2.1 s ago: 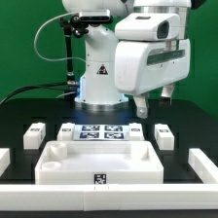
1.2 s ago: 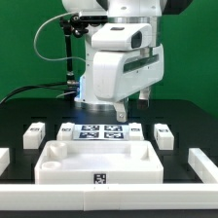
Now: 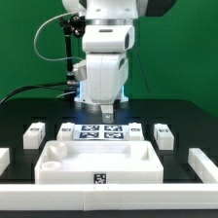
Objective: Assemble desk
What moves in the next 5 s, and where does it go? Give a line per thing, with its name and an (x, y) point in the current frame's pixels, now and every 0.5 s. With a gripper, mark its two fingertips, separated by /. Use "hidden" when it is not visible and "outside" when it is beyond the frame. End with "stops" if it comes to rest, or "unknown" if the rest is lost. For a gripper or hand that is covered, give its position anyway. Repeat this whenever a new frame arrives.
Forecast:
white square tabletop: (99, 162) (99, 162) (99, 162) (99, 163) (94, 165) (106, 167) (127, 169) (142, 171) stops
gripper: (111, 120)/(117, 109) (102, 126)/(106, 115) (89, 150)/(92, 140) (90, 147)/(91, 144) (90, 146)/(90, 145) (93, 147)/(93, 146) (128, 152)/(128, 151) (128, 153)/(128, 151) (129, 157)/(126, 148) (129, 158)/(126, 148) (146, 144)/(150, 135)

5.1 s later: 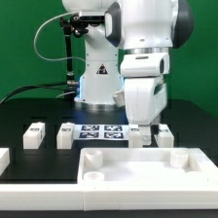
white table leg: (164, 136) (164, 136) (164, 136) (164, 136) (164, 136) (164, 136) (164, 136) (165, 136) (168, 136) (168, 132) (171, 116)
gripper: (149, 142)/(157, 134) (151, 140)/(169, 133) (156, 134)/(188, 130) (156, 132)/(188, 129) (157, 128)/(189, 126) (154, 132)/(185, 129) (154, 134)/(185, 133) (155, 140)/(185, 139) (163, 140)/(176, 139) (163, 139)/(176, 139) (166, 106)/(180, 105)

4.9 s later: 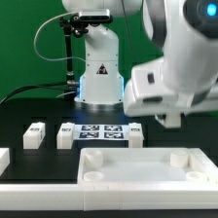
white table leg: (171, 117) (172, 111) (175, 97) (181, 92) (182, 97) (183, 112) (198, 133) (199, 137) (200, 142) (200, 144) (200, 144)
gripper: (165, 115)/(179, 114) (169, 108)/(183, 106) (173, 76)/(190, 73) (171, 78)/(187, 76) (172, 71)/(191, 70) (179, 86)/(197, 85) (189, 106)/(206, 105) (192, 111)/(209, 109) (192, 118)/(209, 116) (185, 119)/(215, 116) (180, 120)/outside

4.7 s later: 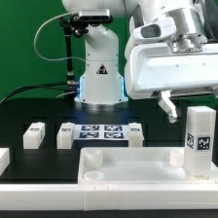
gripper: (181, 120)/outside (180, 120)/outside (177, 123)/(216, 117) (184, 128)/outside (192, 127)/(216, 123) (185, 127)/(206, 126) (183, 126)/(197, 126) (183, 126)/outside (181, 125)/outside (194, 125)/(216, 121) (191, 124)/(212, 124)

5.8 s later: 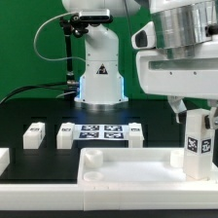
gripper: (187, 123)/(212, 126) (184, 126)/outside (183, 130)/outside (192, 128)/(210, 125) (190, 127)/(210, 128) (195, 124)/(206, 129) (187, 124)/outside (186, 128)/outside (182, 130)/outside (191, 128)/(212, 128) (198, 126)/(212, 130)

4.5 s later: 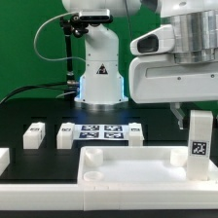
white square tabletop: (142, 170) (141, 170) (141, 168) (139, 167) (136, 168) stops
white table leg: (200, 147) (196, 146) (197, 147) (194, 147) (189, 146) stops
gripper: (191, 128)/(212, 128) (198, 126)/(212, 130) (210, 128)/(215, 134) (211, 128)/(211, 134) (216, 118)/outside outside outside (204, 90)/outside (196, 93)/outside (158, 119)/(191, 118) (150, 124)/(183, 122)

